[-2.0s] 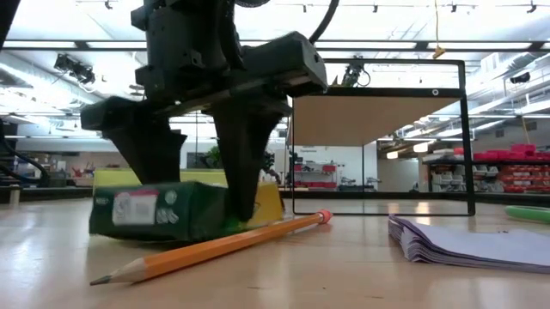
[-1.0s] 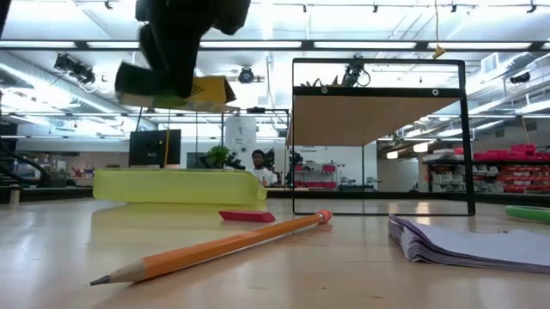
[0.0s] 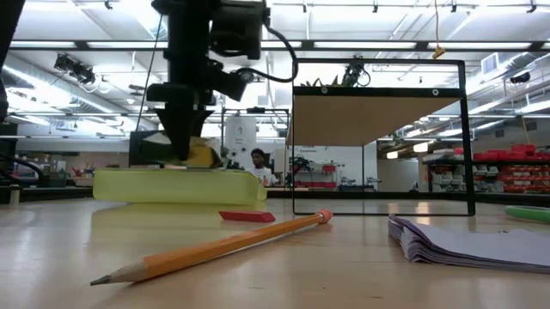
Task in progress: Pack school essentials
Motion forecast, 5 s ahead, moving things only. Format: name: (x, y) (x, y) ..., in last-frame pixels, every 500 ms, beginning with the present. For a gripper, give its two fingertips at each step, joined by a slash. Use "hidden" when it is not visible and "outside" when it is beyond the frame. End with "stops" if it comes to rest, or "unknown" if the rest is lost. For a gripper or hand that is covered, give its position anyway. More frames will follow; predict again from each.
green and yellow crayon box: (180, 152) (159, 172) (142, 184) (135, 188) (131, 196) stops
pink eraser: (247, 216) (247, 216) (247, 216) (247, 216) (247, 216) (247, 216) (247, 216) (247, 216) (247, 216) (246, 217) (237, 207)
robot's left gripper: (192, 151)/(183, 157) (176, 178)/(164, 182) (167, 184)/(150, 187) (156, 185)/(135, 185) (177, 152)/(163, 149) (211, 122)/(212, 107) (248, 170)/(232, 183) (264, 195)/(249, 203) (251, 213)/(236, 218) (244, 215)/(237, 217) (246, 196)/(241, 197)

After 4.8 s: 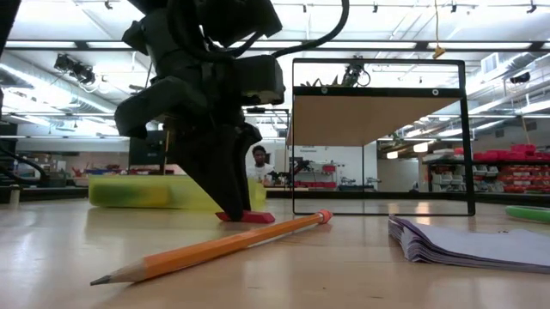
pink eraser: (246, 217) (224, 191) (203, 151) (185, 121) (180, 125) (177, 128) hidden hidden hidden hidden hidden
robot's left gripper: (244, 211)/(239, 213) (226, 185)/(220, 185) (196, 149)/(190, 148) (184, 116)/(179, 115) (177, 121)/(173, 120) (173, 143)/(168, 143) (154, 174)/(150, 175) (156, 175)/(147, 178) (176, 150)/(169, 151) (189, 125)/(189, 116) (185, 122)/(185, 112)

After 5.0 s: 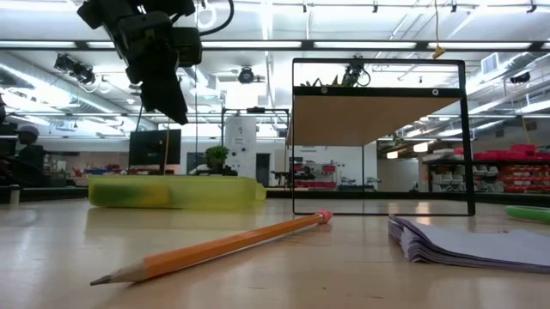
orange pencil: (211, 249) (211, 249) (211, 249) (211, 249) (211, 249) (211, 249) (209, 248) (208, 248) (202, 245) (191, 241) (181, 236)
robot's left gripper: (185, 122)/(185, 112) (183, 122)/(182, 111) (180, 116)/(174, 103) (204, 123)/(199, 107) (210, 108)/(212, 86) (232, 128)/(254, 113) (283, 157)/(315, 148) (294, 180)/(319, 177) (290, 196)/(324, 192) (308, 222)/(333, 222) (315, 229)/(318, 229)

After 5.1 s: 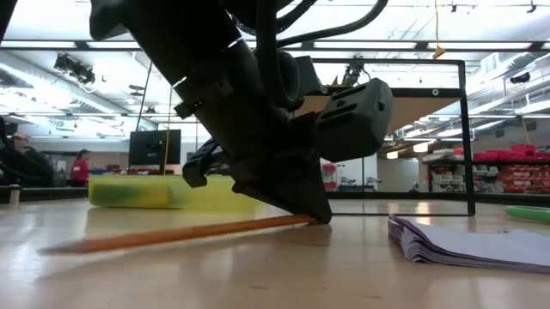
orange pencil: (179, 235) (119, 173) (106, 127) (93, 82) (118, 105) (143, 129) (168, 152) (180, 171) hidden hidden hidden
robot's left gripper: (313, 225)/(318, 225) (267, 192)/(272, 193) (221, 132)/(223, 133) (198, 113)/(199, 114) (195, 125)/(195, 125) (206, 144)/(205, 144) (222, 156)/(221, 157) (235, 176)/(234, 177) (238, 184)/(237, 184) (247, 175)/(245, 176) (248, 175)/(244, 177)

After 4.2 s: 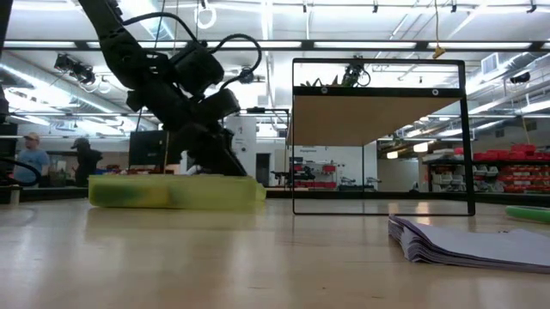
robot's left gripper: (246, 176)/(244, 177) (247, 175)/(245, 176) (248, 174)/(245, 176) (250, 134)/(249, 132) (261, 94)/(263, 90) (272, 34)/(276, 26) outside outside outside outside outside

